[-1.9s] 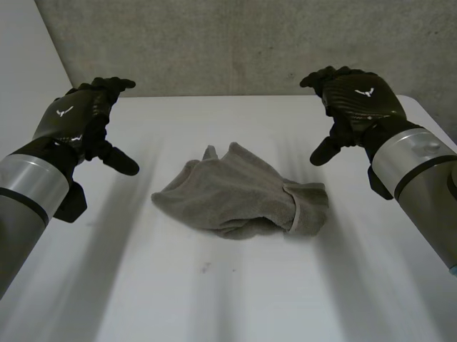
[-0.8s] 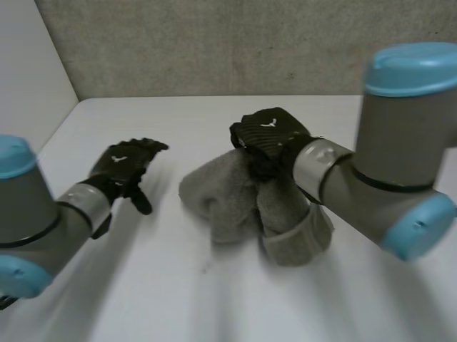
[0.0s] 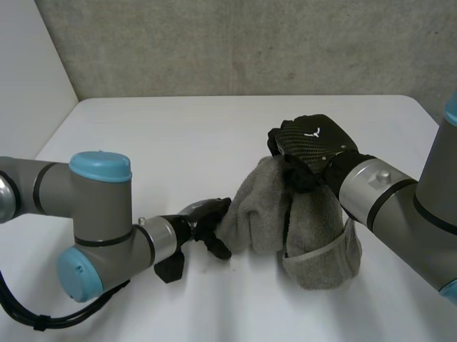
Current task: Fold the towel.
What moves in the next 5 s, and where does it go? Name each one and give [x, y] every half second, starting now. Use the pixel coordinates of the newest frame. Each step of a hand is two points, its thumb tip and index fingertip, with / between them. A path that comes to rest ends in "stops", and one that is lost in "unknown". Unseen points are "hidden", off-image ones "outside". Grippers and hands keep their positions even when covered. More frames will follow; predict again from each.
gray towel: [291, 222] [264, 68] [263, 206] [253, 217] [257, 166] [226, 127] [224, 183] [224, 206] stops
left hand: [228, 256]/[231, 204] [184, 79]/[191, 47] [178, 250]/[196, 219] [182, 266]/[201, 231] [185, 177]/[200, 150] [177, 169]/[190, 141] [174, 237]/[192, 198] [152, 252]/[170, 215] [144, 249]/[157, 225] [133, 266]/[148, 240] [164, 249]/[180, 223]
right hand: [293, 186]/[273, 155] [297, 80]/[278, 46] [322, 269]/[278, 212] [267, 227]/[242, 199] [271, 109]/[258, 87] [291, 145]/[272, 121] [302, 226]/[283, 200] [319, 222]/[307, 200] [325, 216]/[314, 195] [326, 216]/[315, 195] [322, 219]/[312, 198]

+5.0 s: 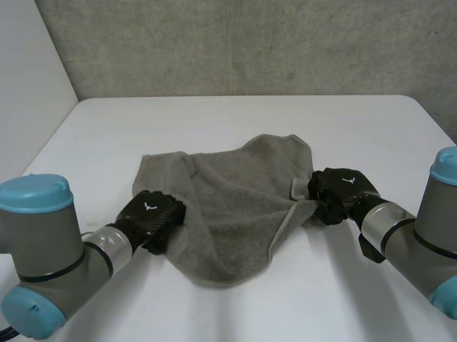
gray towel: [224, 207] [224, 207] [225, 207] [225, 206] [226, 206] [226, 205] [227, 202] [239, 198] [245, 195] [239, 191] [233, 190]
left hand: [164, 249]/[180, 223] [163, 249]/[179, 221] [156, 244]/[174, 213] [140, 231]/[159, 196] [141, 238]/[161, 206] [147, 246]/[166, 218] [150, 234]/[168, 212] [139, 197]/[154, 178] [127, 179]/[139, 163] [116, 195]/[126, 181] [106, 204]/[116, 189]
right hand: [322, 219]/[312, 198] [322, 220]/[312, 199] [322, 219]/[312, 198] [325, 214]/[314, 193] [322, 216]/[312, 195] [320, 218]/[310, 197] [322, 215]/[312, 193] [316, 175]/[302, 155] [312, 174]/[292, 150] [310, 238]/[282, 202] [309, 245]/[280, 210]

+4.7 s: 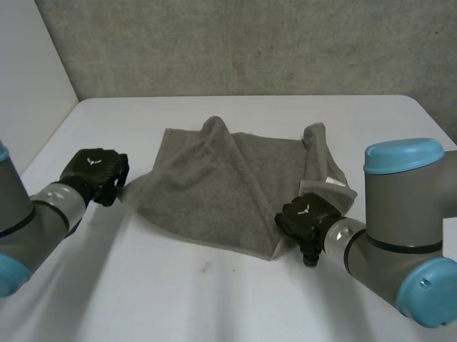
gray towel: [237, 190] [231, 191] [225, 192] [239, 212] [253, 232] [257, 159] [258, 63] [251, 117] [243, 171] [238, 213] [239, 208]
left hand: [111, 202]/[121, 188] [103, 206]/[113, 190] [95, 211]/[105, 192] [95, 208]/[104, 192] [94, 206]/[103, 192] outside outside outside outside [95, 201]/[104, 189] [88, 224]/[98, 211]
right hand: [310, 264]/[278, 222] [309, 233]/[281, 202] [308, 202]/[283, 181] [330, 211]/[309, 190] [353, 219]/[334, 198] outside outside outside outside [386, 206]/[364, 182] [390, 227]/[366, 203]

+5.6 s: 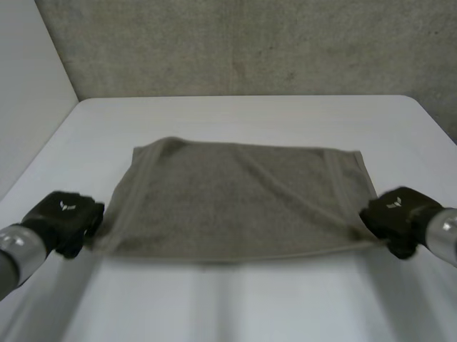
gray towel: [240, 202] [251, 207] [255, 193] [256, 190] [264, 191] [297, 197] [246, 201] [233, 202] [224, 205] [212, 210] [210, 211]
left hand: [79, 251]/[91, 237] [92, 234]/[108, 211] [129, 176]/[145, 139] [136, 173]/[155, 116] [134, 198]/[155, 143] [124, 198]/[144, 138] [120, 204]/[142, 139] [179, 212]/[203, 147] [163, 207]/[183, 140] [125, 200]/[138, 130] [182, 227]/[196, 162]
right hand: [396, 252]/[369, 227] [409, 233]/[385, 204] [372, 178]/[356, 137] [372, 183]/[361, 136] [398, 215]/[388, 197] [445, 185]/[435, 166] [243, 227]/[217, 201] [277, 239]/[256, 195] [255, 244]/[229, 202] [202, 251]/[167, 216] [246, 229]/[223, 179]

